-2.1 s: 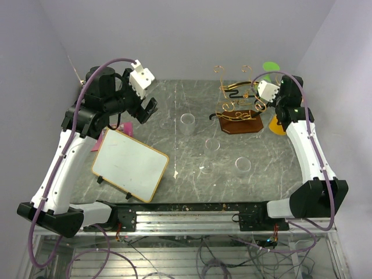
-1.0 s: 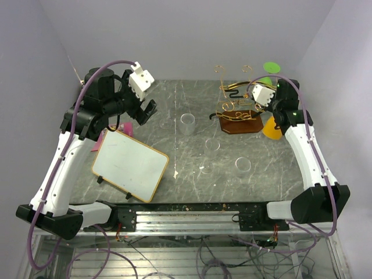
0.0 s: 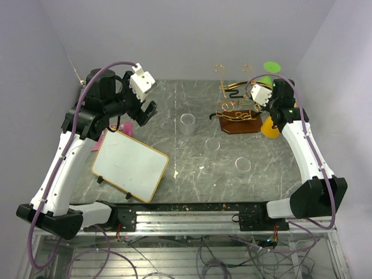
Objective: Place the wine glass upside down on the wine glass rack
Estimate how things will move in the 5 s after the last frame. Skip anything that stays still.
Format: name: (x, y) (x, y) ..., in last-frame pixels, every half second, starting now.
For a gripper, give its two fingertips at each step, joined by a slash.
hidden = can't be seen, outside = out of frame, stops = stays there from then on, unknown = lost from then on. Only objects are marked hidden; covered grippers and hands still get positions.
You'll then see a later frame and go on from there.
clear wine glass: (166, 111) (166, 111) (166, 111) (166, 111) (166, 111) (166, 111) (166, 111) (166, 111) (162, 104) (154, 87) (159, 70)
robot's left gripper: (142, 92)/(157, 111) (142, 92)/(157, 111) (142, 93)/(157, 111) (144, 98)/(157, 117) (142, 95)/(158, 109) (145, 83)/(162, 91) (152, 87)/(164, 93) (156, 91)/(162, 94) (160, 92)/(160, 92) (149, 81)/(149, 81) (143, 55)/(143, 55)
robot's right gripper: (285, 106)/(288, 101) (284, 104)/(287, 100) (282, 104)/(285, 99) (273, 104)/(277, 98) (263, 96)/(273, 86) (259, 96)/(275, 82) (258, 97)/(274, 84) (257, 99)/(272, 86) (259, 98)/(274, 86) (253, 94)/(268, 81) (229, 83)/(240, 71)

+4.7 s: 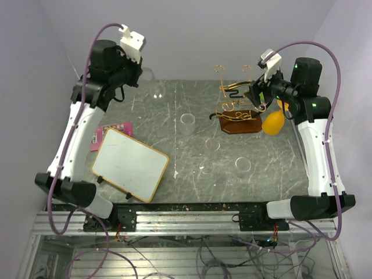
clear wine glass: (151, 82) (163, 64) (172, 58) (177, 61) (179, 61) (187, 58) (212, 43) (249, 22) (269, 19) hidden (265, 56)
robot's left gripper: (142, 70)/(142, 70) (146, 53)/(146, 53) (151, 48)/(151, 48) (156, 51)/(156, 51) (156, 50)/(156, 50) (155, 52)/(162, 56) (128, 53)/(148, 63) (113, 75)/(136, 88) (115, 85)/(136, 99) (122, 81)/(140, 94) (126, 84)/(143, 96)
robot's right gripper: (244, 93)/(258, 80) (223, 78)/(233, 67) (212, 70)/(219, 66) (206, 70)/(210, 69) (203, 71)/(204, 70) (210, 67)/(210, 67) (242, 57)/(242, 57) (288, 29)/(289, 29) (306, 28)/(307, 27) (282, 40)/(283, 39) (274, 50)/(275, 50)

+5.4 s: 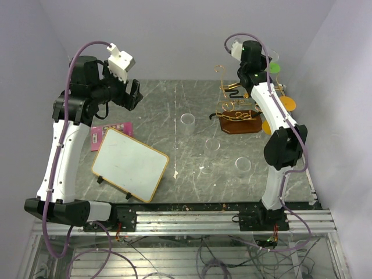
clear wine glass: (260, 66) (259, 69) hidden hidden (251, 73) (250, 66) (241, 68) hidden hidden hidden hidden
robot's right gripper: (269, 59)/(270, 58) (265, 66)/(265, 65) (259, 68)/(259, 67) (257, 66)/(257, 65) (255, 65)/(256, 64) (255, 54)/(256, 53) (243, 57)/(243, 56) (244, 63)/(244, 62) (246, 65)/(247, 64) (250, 69)/(251, 68) (256, 64)/(256, 63)

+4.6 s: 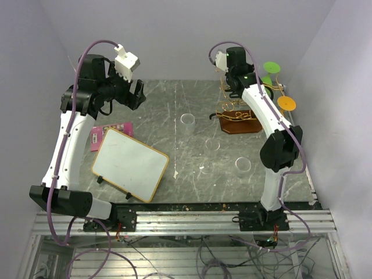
robot's right gripper: (252, 69)/(253, 68) (255, 63)/(256, 62) (253, 62)/(253, 61) (251, 61)/(251, 61) (249, 64)/(249, 63) (247, 68)/(247, 67) (247, 69)/(248, 68) (246, 70)/(247, 69) (246, 71)/(247, 68) (242, 73)/(244, 70) (237, 74)/(240, 69)

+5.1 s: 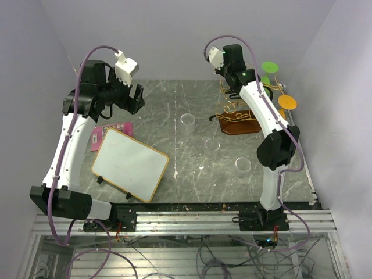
clear wine glass: (210, 155) (210, 155) (210, 155) (210, 155) (210, 155) (208, 155) (199, 146) (181, 120) (173, 90) (175, 70) (176, 69)
robot's left gripper: (129, 91)/(145, 103) (144, 98)/(158, 108) (183, 107)/(193, 120) (208, 131)/(214, 144) (212, 140)/(214, 147) (210, 145)/(210, 145) (204, 142)/(204, 142) (174, 112)/(174, 112) (156, 74)/(156, 75) (157, 60)/(157, 60) (158, 63)/(158, 63)
robot's right gripper: (235, 73)/(238, 68) (228, 68)/(233, 63) (233, 66)/(243, 58) (254, 68)/(269, 61) (256, 73)/(270, 66) (263, 74)/(278, 67) (266, 75)/(279, 68) (242, 80)/(250, 70) (216, 83)/(221, 74) (200, 82)/(206, 78) (200, 77)/(203, 75)

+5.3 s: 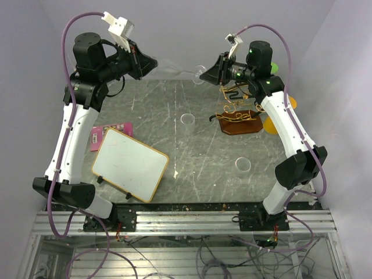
clear wine glass: (177, 70) (180, 71) (191, 87) (209, 110) (230, 122) (237, 119) (243, 117) (247, 118) (251, 121) (253, 125) (253, 126)
robot's left gripper: (159, 62)/(159, 62) (157, 64)/(163, 67) (146, 65)/(162, 76) (141, 63)/(158, 74) (143, 64)/(160, 75) (143, 64)/(160, 75) (143, 65)/(160, 76) (143, 65)/(160, 77) (144, 67)/(160, 78) stops
robot's right gripper: (200, 77)/(202, 76) (205, 73)/(205, 73) (217, 77)/(217, 76) (232, 92)/(232, 91) (252, 100)/(253, 99) (260, 97)/(261, 96) (265, 95)/(265, 94) (268, 96)/(269, 95) (270, 102)/(270, 100) (269, 106)/(269, 105) (266, 107)/(267, 106)

